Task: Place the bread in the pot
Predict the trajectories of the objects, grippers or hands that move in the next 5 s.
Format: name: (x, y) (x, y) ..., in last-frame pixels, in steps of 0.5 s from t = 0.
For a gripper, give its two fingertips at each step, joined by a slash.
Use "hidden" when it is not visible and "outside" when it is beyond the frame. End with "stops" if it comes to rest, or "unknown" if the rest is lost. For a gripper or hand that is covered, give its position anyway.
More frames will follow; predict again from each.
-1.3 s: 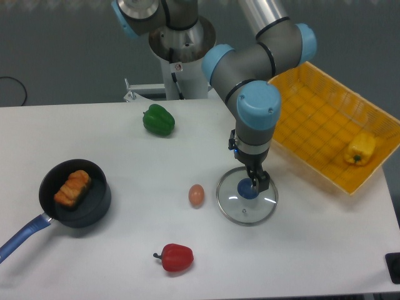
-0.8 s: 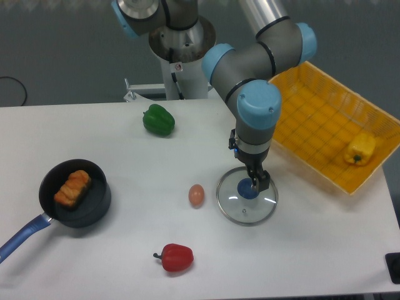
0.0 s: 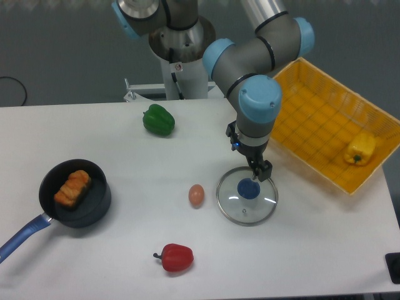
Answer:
gripper: (255, 177)/(235, 151) (256, 177)/(235, 151) (256, 177)/(236, 151) (257, 176)/(236, 150) (256, 185)/(236, 159) (263, 201)/(242, 175) (268, 204)/(245, 180) (297, 221)/(268, 199) (307, 233)/(287, 219) (300, 238)/(295, 235) (294, 236)/(294, 236)

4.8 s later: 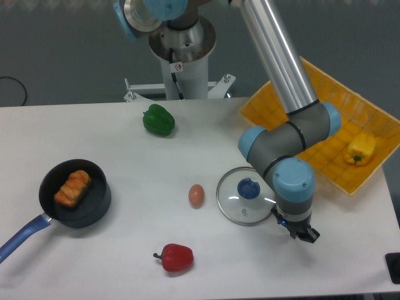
gripper: (297, 237)/(295, 235) (280, 236)/(280, 236) (199, 230)/(199, 230) (121, 214)/(121, 214) (77, 197)/(77, 197) (62, 189)/(62, 188) (73, 197)/(62, 187) (80, 192)/(59, 174) (127, 193)/(100, 178) (205, 199)/(178, 179) (251, 192)/(231, 166)

